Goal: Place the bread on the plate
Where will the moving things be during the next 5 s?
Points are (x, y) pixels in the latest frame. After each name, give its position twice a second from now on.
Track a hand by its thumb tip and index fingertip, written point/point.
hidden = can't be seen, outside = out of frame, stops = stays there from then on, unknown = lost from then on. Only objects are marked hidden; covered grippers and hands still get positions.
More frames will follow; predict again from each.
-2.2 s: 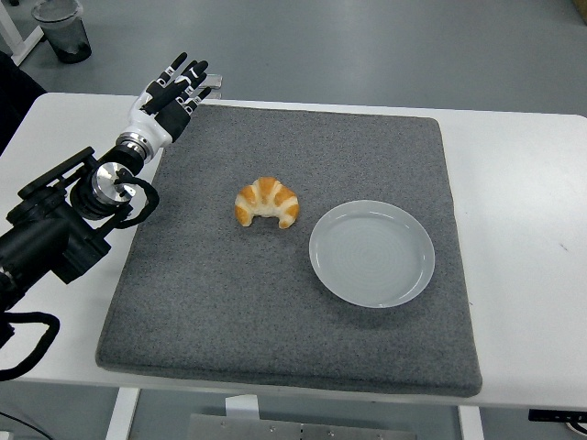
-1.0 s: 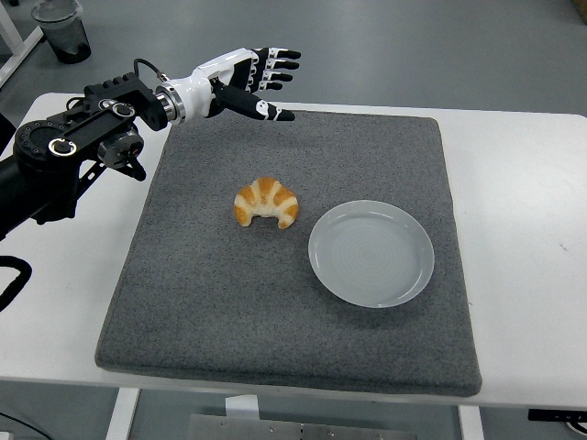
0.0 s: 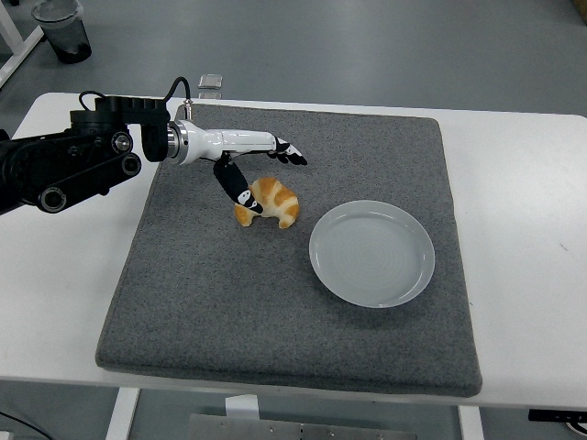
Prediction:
croissant bread: (267, 201) (267, 201) (266, 202) (266, 204) (264, 204) (266, 195) (276, 155) (293, 105) (311, 63) (365, 123) (387, 194)
black and white robot hand: (261, 211)/(306, 163) (262, 214)/(301, 177) (265, 223)/(301, 187) (271, 227)/(303, 199) (273, 222)/(298, 204) (275, 211)/(298, 197) (286, 172)/(310, 157) (303, 124)/(330, 106) (322, 83)/(353, 64) (373, 143)/(408, 129) (393, 211)/(428, 203)

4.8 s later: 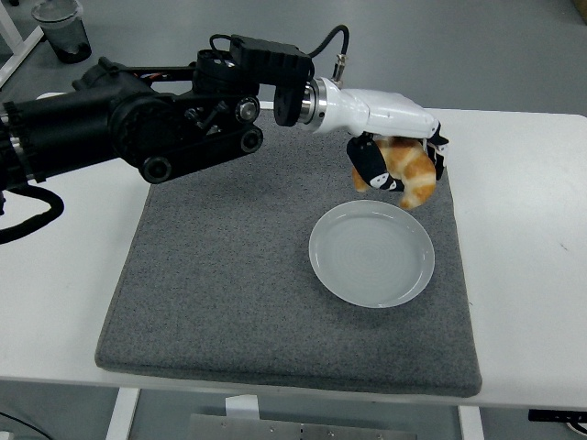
croissant bread: (396, 169) (376, 229) (365, 240) (364, 249) (362, 251) (362, 251) (367, 247) stops
black and white robot hand: (403, 187)/(439, 178) (381, 243)/(413, 238) (370, 254)/(400, 248) (368, 262)/(398, 257) (367, 265)/(400, 256) (367, 268)/(426, 236) (405, 240)/(460, 174) (407, 178)/(434, 107) (350, 113)/(350, 68) (250, 72)/(241, 50) (216, 66)/(203, 55)

